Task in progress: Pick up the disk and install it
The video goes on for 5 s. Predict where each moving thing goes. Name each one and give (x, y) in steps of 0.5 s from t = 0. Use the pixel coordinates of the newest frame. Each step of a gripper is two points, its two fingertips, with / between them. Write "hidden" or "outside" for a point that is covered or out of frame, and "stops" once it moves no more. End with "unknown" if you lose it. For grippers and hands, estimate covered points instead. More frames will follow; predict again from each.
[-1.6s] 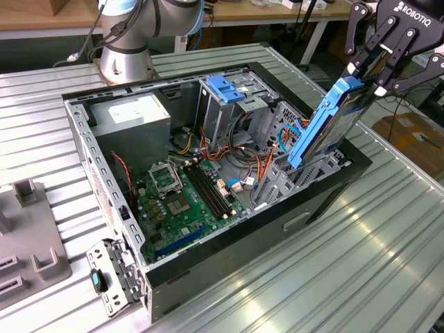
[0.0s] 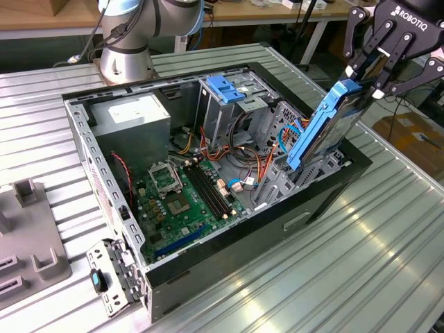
hard disk in blue caddy: (334, 121) (332, 121) (330, 121) (329, 122) (327, 122) (325, 122) (323, 123) (322, 124) (320, 124) (317, 128) (314, 133)
gripper: (348, 93)/(361, 104) (348, 93)/(361, 104) (348, 93)/(361, 105) (344, 92)/(358, 103) (339, 94)/(352, 105) (337, 95)/(349, 106) (335, 94)/(347, 105) (332, 96)/(344, 107) (332, 97)/(344, 107) (331, 98)/(343, 109) (327, 105)/(339, 115)

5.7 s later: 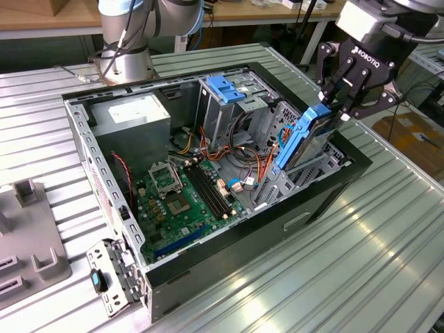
hard disk in blue caddy: (309, 140) (305, 146) (303, 150) (301, 152) (298, 156) (287, 175) stops
gripper: (322, 113)/(333, 124) (318, 119)/(329, 130) (315, 125)/(326, 135) (314, 126)/(325, 136) (314, 126)/(325, 136) (312, 126)/(325, 139) (307, 132)/(320, 146) (302, 137)/(315, 150) (300, 140)/(313, 153) stops

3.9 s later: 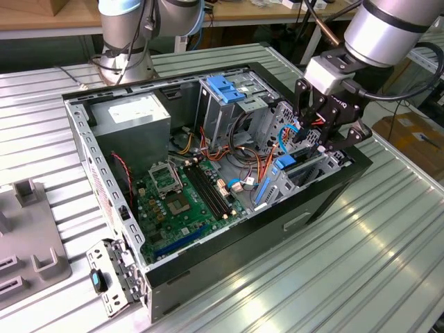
gripper: (300, 140)/(313, 153) (300, 140)/(313, 153) (300, 140)/(313, 153) (300, 140)/(313, 153) (301, 138)/(314, 151) (295, 132)/(308, 145) (298, 128)/(310, 140) stops

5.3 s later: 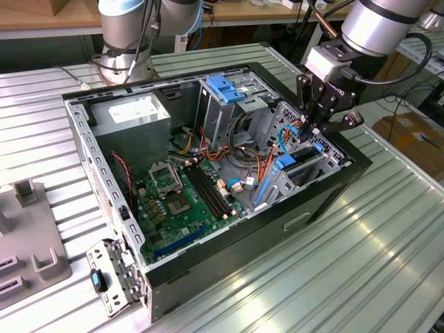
gripper: (304, 132)/(309, 136) (305, 133)/(308, 136) (305, 134)/(307, 137) (304, 138)/(306, 140) (304, 140)/(306, 142) (305, 142)/(307, 144) (304, 143)/(307, 145) (304, 144)/(307, 146) stops

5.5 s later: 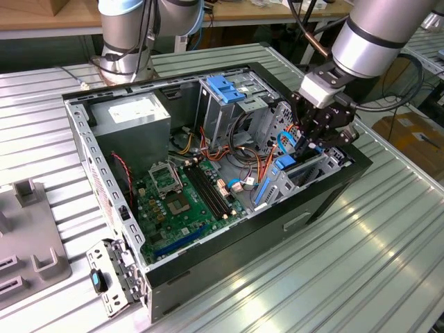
gripper: (302, 148)/(304, 150) (302, 148)/(304, 150) (302, 148)/(304, 150) (300, 146)/(305, 151) (300, 143)/(308, 150) (303, 138)/(311, 146) (304, 138)/(312, 145) (304, 137)/(313, 145) (305, 137)/(313, 144) (305, 137)/(313, 144) (306, 134)/(315, 141)

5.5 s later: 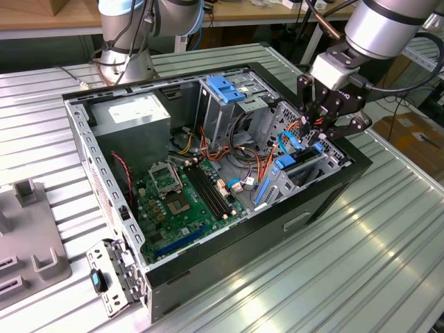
gripper: (307, 134)/(315, 141) (307, 133)/(315, 140) (306, 131)/(314, 138) (307, 128)/(316, 135) (309, 126)/(318, 133) (311, 125)/(319, 131) (311, 125)/(319, 131) (311, 125)/(319, 131) (313, 123)/(321, 130) (315, 122)/(323, 128) (317, 121)/(325, 128)

